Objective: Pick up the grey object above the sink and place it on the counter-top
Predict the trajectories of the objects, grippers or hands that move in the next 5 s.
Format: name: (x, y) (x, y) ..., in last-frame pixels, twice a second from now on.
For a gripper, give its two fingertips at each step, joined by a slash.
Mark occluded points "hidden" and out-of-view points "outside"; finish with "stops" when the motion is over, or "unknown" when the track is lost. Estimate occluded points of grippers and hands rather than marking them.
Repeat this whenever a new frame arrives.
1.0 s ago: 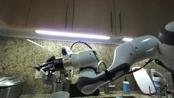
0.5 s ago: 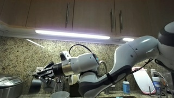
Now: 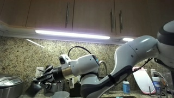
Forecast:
grey measuring cup set: (41, 88) (44, 89) (47, 90) (49, 90) (49, 91) (49, 93) (48, 97) (48, 97) (51, 97) (54, 96) (56, 96)
gripper: (37, 80)/(36, 83) (41, 80)/(40, 83) (45, 81)/(44, 84) (47, 80)/(46, 83) (47, 80)/(46, 83) (46, 85)/(45, 88) (44, 91)/(43, 95) (45, 92)/(45, 95) (48, 90)/(48, 93) (50, 91)/(49, 94) (54, 90)/(54, 93)

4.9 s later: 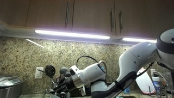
grey measuring cup set: (56, 96) (57, 96) (59, 95) stops
gripper: (53, 90)/(53, 93) (55, 90)/(54, 93) (57, 90)/(56, 92) (58, 90)/(58, 94) (59, 87)/outside (56, 85)/outside (52, 85)/outside (39, 85)/outside (37, 76)/(38, 94) (39, 66)/(40, 82) (43, 65)/(44, 81)

